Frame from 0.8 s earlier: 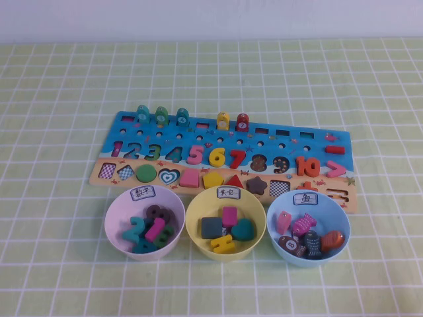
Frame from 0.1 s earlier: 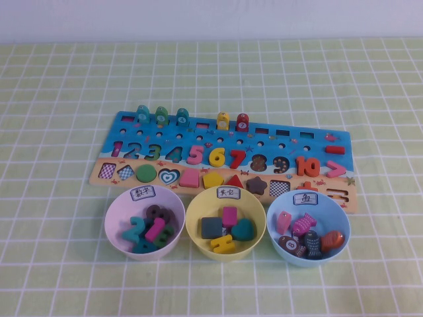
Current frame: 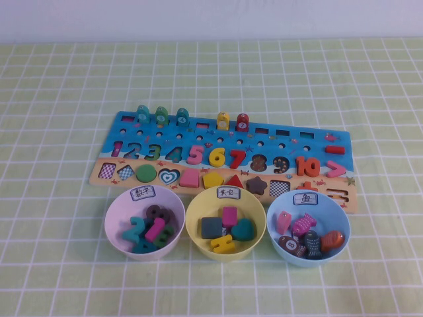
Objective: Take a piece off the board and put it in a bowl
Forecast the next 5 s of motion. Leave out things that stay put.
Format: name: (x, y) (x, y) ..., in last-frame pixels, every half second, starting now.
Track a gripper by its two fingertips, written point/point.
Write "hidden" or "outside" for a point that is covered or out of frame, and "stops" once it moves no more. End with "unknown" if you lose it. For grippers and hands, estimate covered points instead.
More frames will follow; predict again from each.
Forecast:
robot's right gripper: outside outside outside outside (395, 140)/(395, 140) (353, 132)/(355, 131) (328, 149)/(351, 145) (324, 152)/(347, 149) (321, 146)/(343, 144) (325, 152)/(345, 149) (330, 152)/(346, 150)

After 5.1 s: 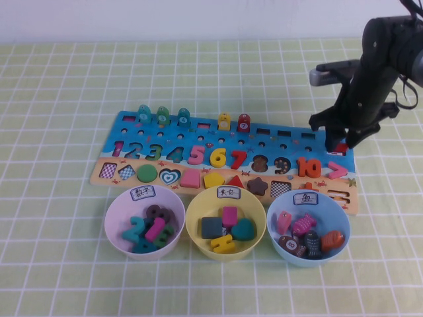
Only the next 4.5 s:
red minus-sign piece: (338, 147) (326, 116) (289, 157) (253, 199) (231, 225) stops
robot's right gripper: (331, 148)/(347, 146) (317, 117)/(333, 114) (262, 122)/(277, 113) (228, 225)/(238, 209) (212, 218)/(229, 195) (221, 161)/(222, 161) (309, 203)/(309, 203) (367, 199)/(367, 199) outside outside

